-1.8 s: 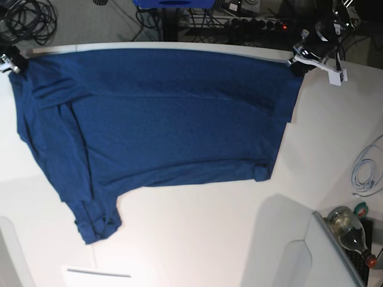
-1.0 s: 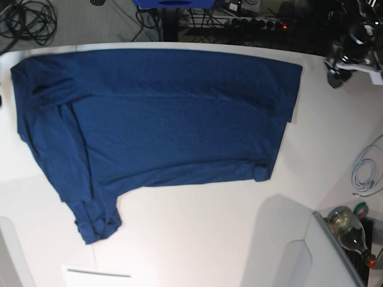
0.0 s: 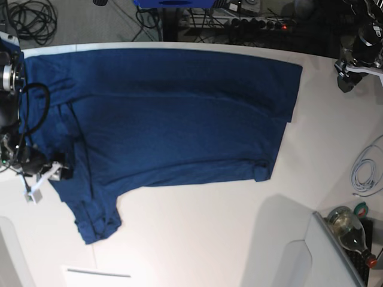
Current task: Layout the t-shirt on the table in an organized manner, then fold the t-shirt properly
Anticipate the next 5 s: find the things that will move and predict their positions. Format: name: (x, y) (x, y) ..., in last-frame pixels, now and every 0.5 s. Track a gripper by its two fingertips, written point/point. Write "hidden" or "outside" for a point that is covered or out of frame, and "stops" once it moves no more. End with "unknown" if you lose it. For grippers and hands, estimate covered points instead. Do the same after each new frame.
robot's left gripper: (357, 76)/(343, 88) (357, 76)/(343, 88) (357, 76)/(343, 88) (357, 76)/(343, 88) (357, 76)/(343, 88) (357, 77)/(342, 89) (357, 77)/(343, 89) (357, 77)/(343, 89) (357, 77)/(342, 89) (357, 77)/(342, 89) (346, 85)/(330, 96)
robot's right gripper: (69, 180)/(54, 178) (67, 169)/(61, 168) (64, 173)/(63, 173) (65, 173)/(62, 173) (60, 177)/(60, 177) (64, 174)/(57, 173) (58, 172)/(58, 172) (67, 165)/(67, 165) (92, 134)/(92, 134) (111, 109)/(111, 109) (117, 106)/(109, 109)

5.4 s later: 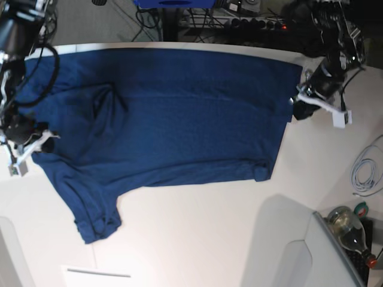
dark blue t-shirt: (147, 121) (147, 121) (148, 119) (149, 117) (150, 117) (150, 117) (151, 116) stops
robot's left gripper: (299, 115)/(296, 116) (280, 114)/(280, 114) (292, 107)/(291, 107) (301, 145)/(301, 145) (324, 121)/(324, 121) (328, 114)/(328, 114) (327, 115)/(327, 115) (327, 116)/(327, 116) (326, 116)/(326, 116) (327, 116)/(327, 116) (295, 144)/(295, 144)
robot's right gripper: (50, 154)/(45, 153) (39, 141)/(38, 140) (40, 129)/(39, 129) (35, 185)/(27, 182) (51, 175)/(38, 170) (47, 178)/(47, 178) (50, 161)/(50, 161) (65, 137)/(65, 137) (70, 181)/(58, 178) (69, 168)/(69, 167) (67, 185)/(66, 185)

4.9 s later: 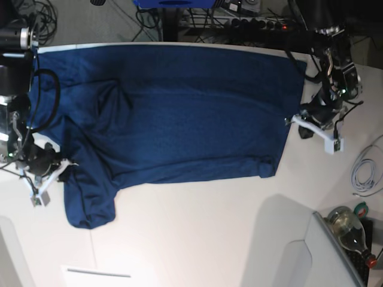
dark blue t-shirt: (153, 114) (153, 114) (153, 114) (153, 114) (153, 114) (153, 114) (153, 114) (157, 117) (162, 120) stops
robot's left gripper: (300, 137)/(300, 137) (282, 157)/(265, 164) (281, 176)/(262, 187) (265, 179)/(257, 183) (270, 182)/(268, 183) (272, 170)/(260, 177) (266, 165)/(266, 165) (279, 177)/(278, 178) (290, 183)/(289, 184) (274, 181)/(273, 182) (283, 174)/(277, 187)
robot's right gripper: (66, 182)/(66, 182) (66, 187)/(66, 187) (66, 187)/(66, 187) (67, 183)/(67, 183) (67, 183)/(67, 183) (67, 183)/(67, 183) (69, 177)/(68, 177) (68, 178)/(68, 178) (61, 185)/(61, 185) (45, 188)/(45, 188) (38, 186)/(38, 186)

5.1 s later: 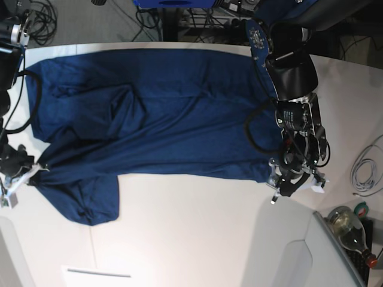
robot's left gripper: (283, 174)/(276, 187) (269, 171)/(268, 172) (253, 174)/(244, 182) (267, 176)/(256, 184) (264, 169)/(253, 176) (260, 173)/(259, 174) (284, 178)/(284, 178) (305, 182)/(305, 182) (297, 188)/(296, 188) (287, 149)/(287, 149) (290, 158)/(290, 158)
robot's right gripper: (36, 186)/(36, 186) (38, 184)/(38, 184) (39, 180)/(38, 180) (39, 180)/(38, 180) (39, 180)/(38, 180) (39, 180)/(38, 180) (38, 180)/(38, 180) (27, 182)/(26, 182) (29, 182)/(29, 182) stops

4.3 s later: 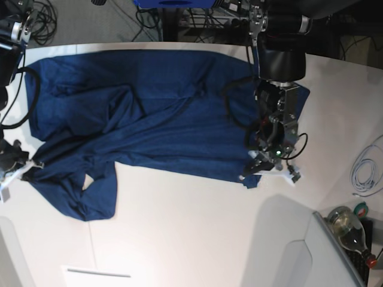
robot's left gripper: (265, 161)/(264, 162) (293, 134)/(293, 134) (274, 149)/(274, 149) (288, 143)/(288, 143) (282, 154)/(276, 159) (281, 149)/(269, 157) (277, 154)/(265, 163) (277, 151)/(258, 164) (271, 155)/(266, 159) (272, 159)/(254, 171) (275, 155)/(253, 164)
robot's right gripper: (29, 182)/(29, 182) (29, 181)/(29, 180) (30, 180)/(30, 180) (50, 167)/(50, 167) stops

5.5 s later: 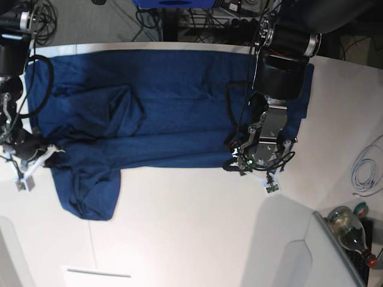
dark blue t-shirt: (159, 114) (159, 114) (159, 115) (159, 115) (159, 115) (159, 115) (161, 116) (160, 122) (159, 133) (160, 130) (160, 126)
robot's left gripper: (272, 154)/(255, 160) (268, 160)/(259, 164) (274, 159)/(254, 167) (274, 157)/(255, 165) (279, 158)/(263, 164) (272, 168)/(272, 169) (275, 176)/(274, 176) (296, 198)/(295, 198) (300, 215)/(300, 215) (307, 199)/(306, 199) (310, 194)/(309, 194)
robot's right gripper: (52, 168)/(51, 168) (52, 168)/(51, 168) (52, 168)/(51, 168) (52, 168)/(51, 168) (52, 168)/(51, 168) (52, 168)/(51, 168) (51, 168)/(51, 168) (46, 200)/(46, 200) (34, 210)/(34, 210) (36, 203)/(35, 203) (38, 190)/(38, 190)

